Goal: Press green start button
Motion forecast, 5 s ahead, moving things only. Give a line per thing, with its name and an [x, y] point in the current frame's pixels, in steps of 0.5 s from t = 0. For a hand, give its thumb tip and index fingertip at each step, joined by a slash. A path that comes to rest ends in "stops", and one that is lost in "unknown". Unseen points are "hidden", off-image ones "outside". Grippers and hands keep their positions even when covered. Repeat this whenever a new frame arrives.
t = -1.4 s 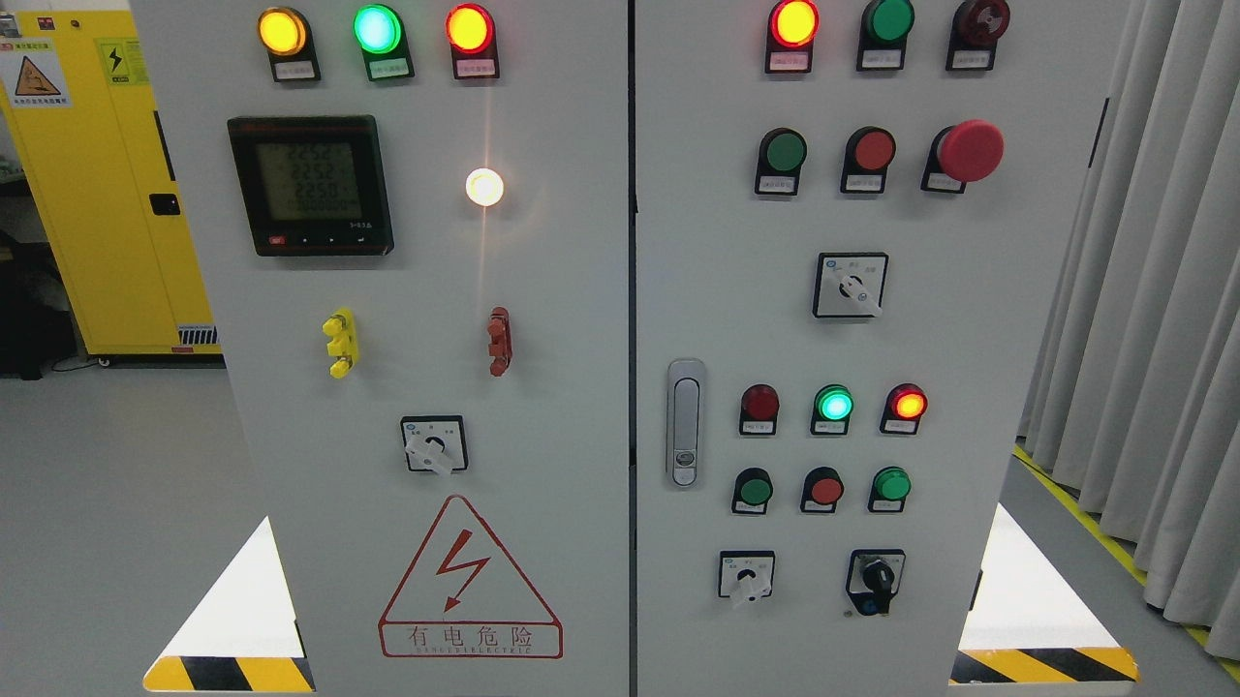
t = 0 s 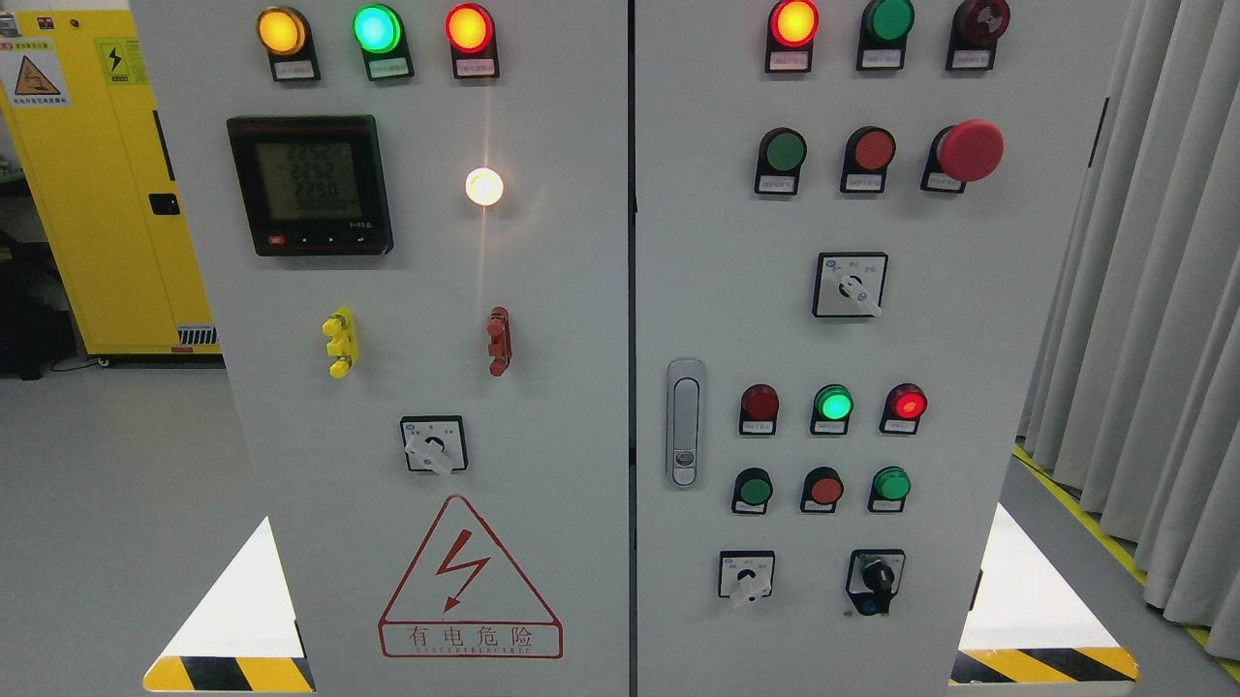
right robot hand: outside outside outside outside outside [802, 695]/[773, 620] [812, 647]/[779, 558] [815, 604]/[778, 511] [805, 584]/[768, 500] [796, 577]/[763, 500] [792, 573]/[750, 498]

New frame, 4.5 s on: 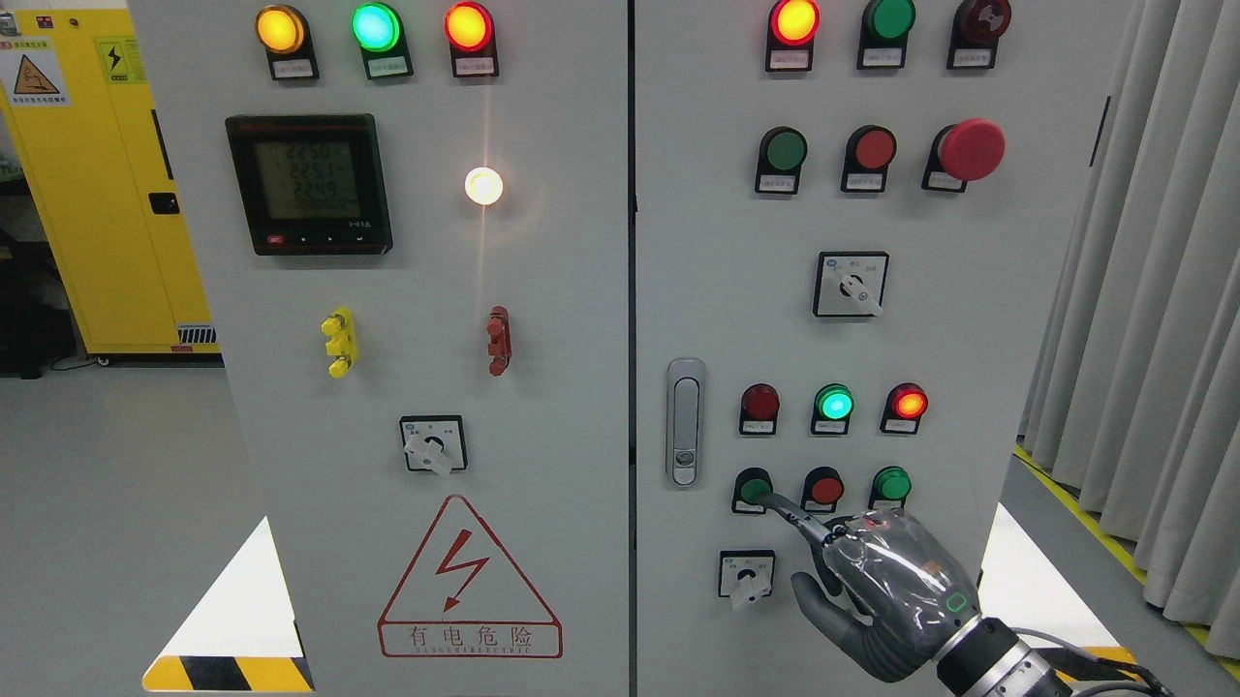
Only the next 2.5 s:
right robot hand: [796, 577]/[763, 500] [792, 573]/[750, 498] [790, 571]/[750, 498] [796, 573]/[759, 496] [796, 623]/[758, 539] [790, 695]/[769, 598]

